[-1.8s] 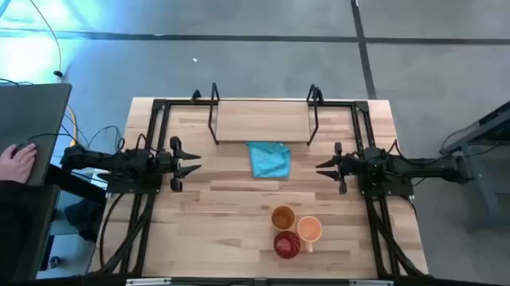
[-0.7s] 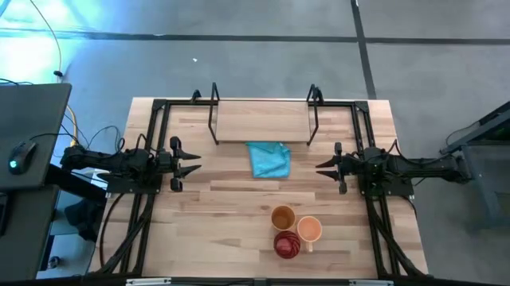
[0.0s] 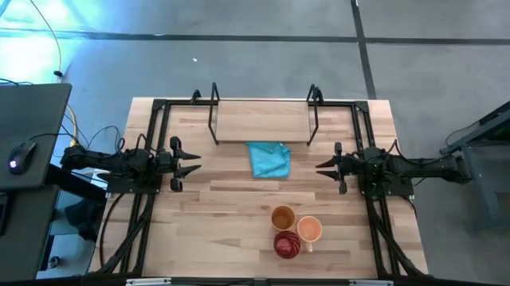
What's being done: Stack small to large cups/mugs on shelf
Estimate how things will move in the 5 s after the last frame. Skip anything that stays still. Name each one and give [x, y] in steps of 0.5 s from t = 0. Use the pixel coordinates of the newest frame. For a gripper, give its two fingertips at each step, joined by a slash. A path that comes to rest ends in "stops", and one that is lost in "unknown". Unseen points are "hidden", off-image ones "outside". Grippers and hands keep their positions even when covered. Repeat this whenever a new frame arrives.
robot's left gripper: [202, 158]/[202, 166] [202, 158]/[202, 166] [201, 159]/[200, 166] [196, 158]/[193, 163] [196, 156]/[193, 160] [196, 167]/[192, 170] [217, 179]/[213, 184] [253, 184]/[251, 191] [259, 188]/[260, 193] [274, 204]/[276, 211] [279, 203]/[282, 210]
robot's right gripper: [315, 171]/[315, 168] [315, 171]/[315, 168] [315, 171]/[315, 168] [315, 170]/[315, 167] [316, 167]/[315, 165] [316, 166]/[315, 166] [319, 155]/[318, 154] [332, 147]/[331, 145] [335, 145]/[334, 143] [333, 146]/[332, 143] [329, 150]/[329, 148]

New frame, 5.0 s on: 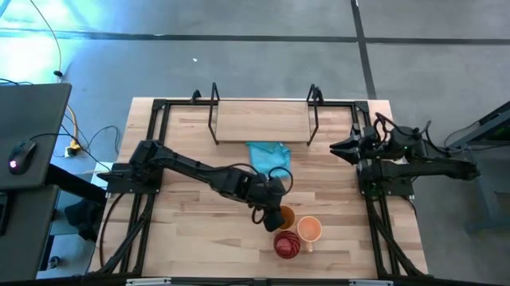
tan plastic cup: [283, 218] [283, 218] [283, 218] [280, 217] [277, 211] [269, 182] [260, 145] [250, 113] [238, 105] [237, 114] [239, 114]
robot's left gripper: [279, 203]/[282, 210] [278, 200]/[281, 206] [278, 206]/[280, 213] [275, 207]/[277, 212] [274, 200]/[274, 200] [265, 171]/[265, 171] [257, 133]/[257, 133] [246, 98]/[246, 98] [235, 91]/[235, 91] [237, 102]/[237, 102] [236, 101]/[236, 101]
robot's right gripper: [329, 150]/[329, 148] [329, 151]/[329, 148] [329, 151]/[328, 149] [329, 152]/[328, 149] [328, 153]/[328, 150] [328, 155]/[328, 153] [329, 160]/[328, 157] [328, 156]/[328, 154] [325, 150]/[325, 148] [317, 152]/[317, 150] [316, 152]/[317, 150]

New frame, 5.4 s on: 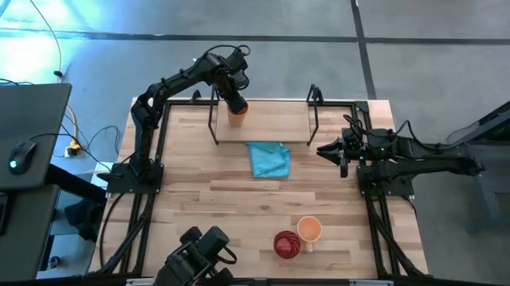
robot's left gripper: [234, 100]/[234, 100] [233, 103]/[233, 103] [231, 101]/[231, 101] [233, 104]/[233, 105] [231, 103]/[232, 104] [232, 104]/[232, 104] [231, 104]/[232, 105] [231, 102]/[232, 105] [231, 101]/[233, 103] [227, 94]/[229, 96] [239, 120]/[240, 123]
robot's right gripper: [316, 152]/[317, 150] [316, 152]/[317, 150] [316, 152]/[317, 150] [316, 153]/[317, 151] [316, 151]/[316, 149] [316, 151]/[316, 149] [316, 151]/[316, 149] [316, 151]/[316, 149] [316, 151]/[316, 149] [316, 152]/[316, 150] [318, 168]/[318, 166]

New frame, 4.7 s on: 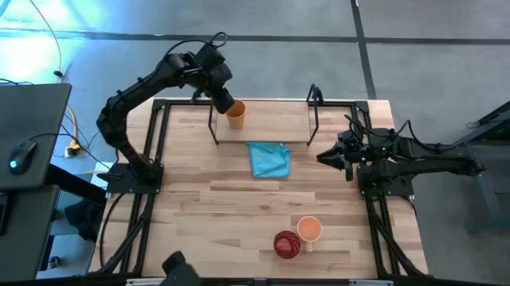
red plastic cup: [287, 245] [287, 245] [287, 245] [287, 245] [287, 245] [287, 245] [287, 245] [287, 245] [287, 250] [284, 260] [280, 265]
robot's left gripper: [229, 96]/[231, 99] [245, 143]/[245, 146] [255, 187]/[256, 191] [269, 219]/[270, 224] [275, 224]/[276, 228] [274, 227]/[275, 231] [280, 231]/[281, 235] [283, 232]/[285, 236] [284, 232]/[285, 236] [283, 232]/[284, 236] [266, 242]/[268, 246]
robot's right gripper: [317, 161]/[317, 159] [318, 168]/[318, 166] [319, 173]/[318, 170] [316, 174]/[316, 172] [329, 201]/[328, 199] [325, 196]/[325, 194] stops

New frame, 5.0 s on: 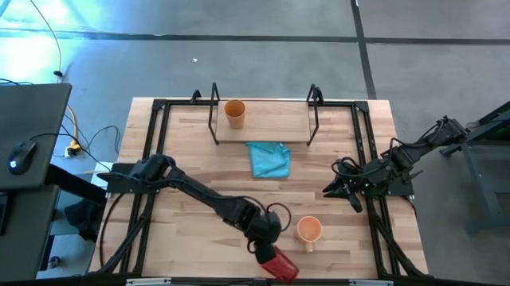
red plastic cup: [280, 265] [280, 264] [283, 262] [286, 259] [291, 255] [294, 252] [295, 249] [288, 237] [267, 221] [260, 195] [263, 166]
peach mug: [309, 231] [309, 231] [309, 231] [309, 231] [309, 231] [309, 231] [313, 227] [318, 221] stops
robot's left gripper: [266, 242]/[268, 246] [266, 252]/[268, 256] [268, 257]/[269, 262] [268, 252]/[272, 262] [276, 243]/[280, 251] [284, 242]/[289, 251] [289, 249]/[290, 253] [285, 248]/[285, 249] [262, 226]/[262, 226] [258, 198]/[258, 198] [256, 171]/[256, 171]

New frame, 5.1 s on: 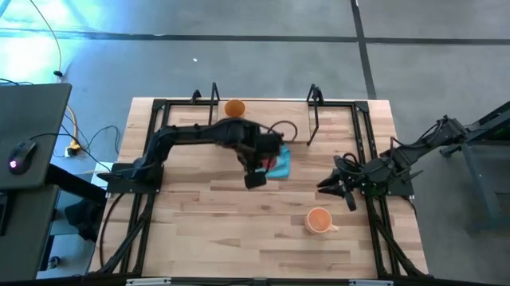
red plastic cup: [264, 160] [261, 132] hidden hidden hidden [245, 195] [240, 196] stops
robot's left gripper: [256, 166]/[256, 166] [254, 137]/[254, 137] [253, 131]/[253, 132] [253, 158]/[253, 158] [243, 186]/[243, 186] [234, 196]/[234, 196] [231, 197]/[231, 197] [233, 199]/[233, 199] [234, 200]/[233, 203] [234, 205]/[234, 208] [237, 205]/[236, 209]
robot's right gripper: [318, 190]/[317, 187] [308, 184]/[308, 182] [299, 184]/[299, 182] [297, 179]/[298, 176] [297, 181]/[297, 178] [297, 182]/[297, 179] stops

